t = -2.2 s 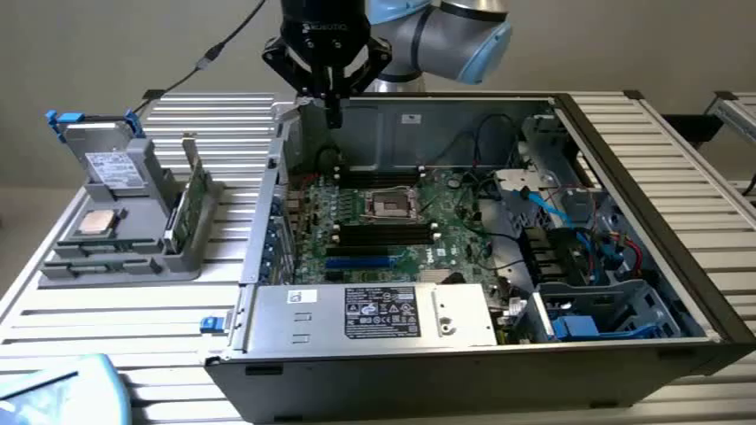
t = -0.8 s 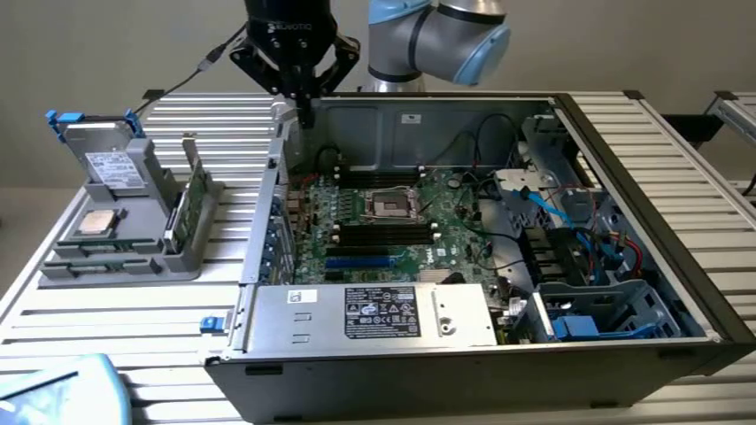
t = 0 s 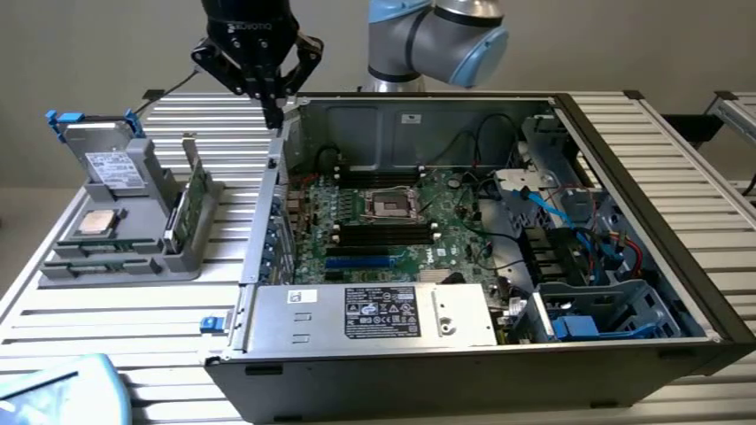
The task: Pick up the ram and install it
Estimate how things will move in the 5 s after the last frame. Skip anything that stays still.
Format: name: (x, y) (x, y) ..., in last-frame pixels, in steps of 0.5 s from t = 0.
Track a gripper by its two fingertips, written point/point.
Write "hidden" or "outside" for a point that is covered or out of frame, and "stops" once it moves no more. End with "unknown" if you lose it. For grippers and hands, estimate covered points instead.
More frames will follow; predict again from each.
gripper: (278, 122)/(277, 122) (258, 122)/(258, 122) (238, 122)/(238, 122) (220, 122)/(220, 122) (202, 122)/(201, 122) (183, 123)/(183, 123) (166, 123)/(166, 123) (150, 123)/(150, 123) (141, 123)/(140, 123) (127, 125)/(126, 125) (111, 128)/(111, 128)

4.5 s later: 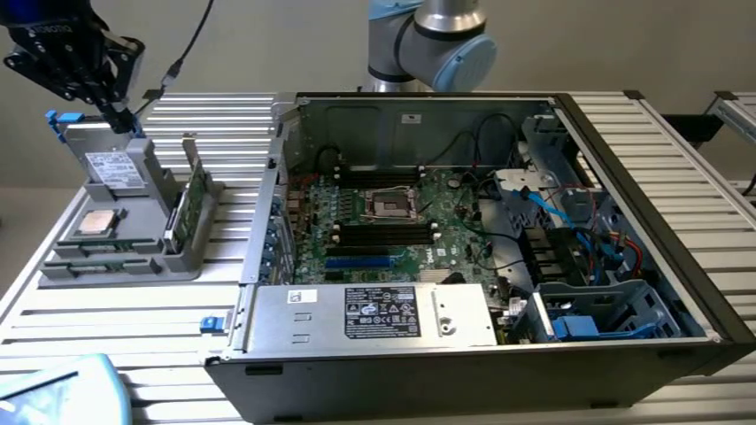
gripper: (127, 125)/(126, 125) (111, 128)/(111, 128) (101, 131)/(101, 131) (95, 136)/(95, 136) (89, 142)/(89, 142) (86, 149)/(86, 149) (84, 154)/(84, 154) (80, 160)/(80, 160) (76, 165)/(76, 165) (72, 169)/(72, 169) (70, 170)/(70, 170)

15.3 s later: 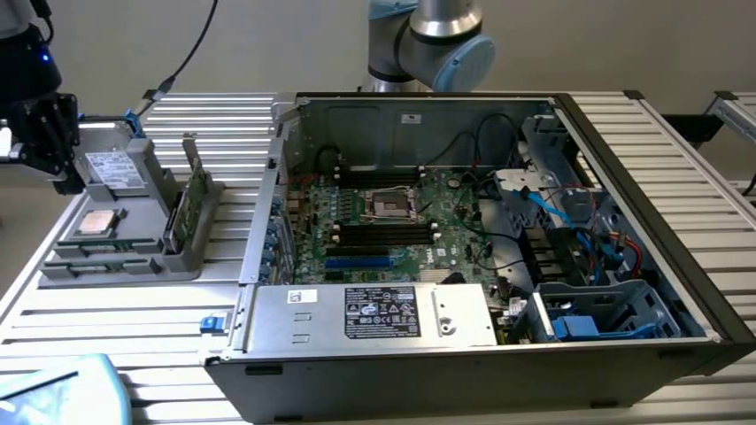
gripper: (72, 188)/(72, 188) (71, 188)/(71, 188) (73, 186)/(70, 191) (76, 182)/(67, 197) (77, 186)/(67, 204) (78, 192)/(68, 210) (81, 196)/(71, 215) (83, 201)/(73, 220) (85, 206)/(74, 225) (85, 211)/(75, 230) (87, 216)/(76, 234)

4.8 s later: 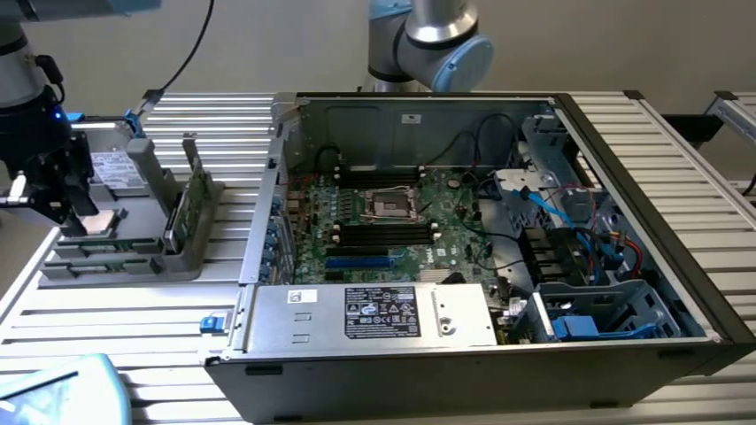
gripper: (86, 214)/(76, 232) (89, 218)/(78, 237) (92, 224)/(81, 242) (95, 229)/(84, 248) (98, 236)/(87, 255) (100, 241)/(90, 260) (102, 246)/(92, 265) (105, 251)/(95, 270) (108, 256)/(98, 274) stops

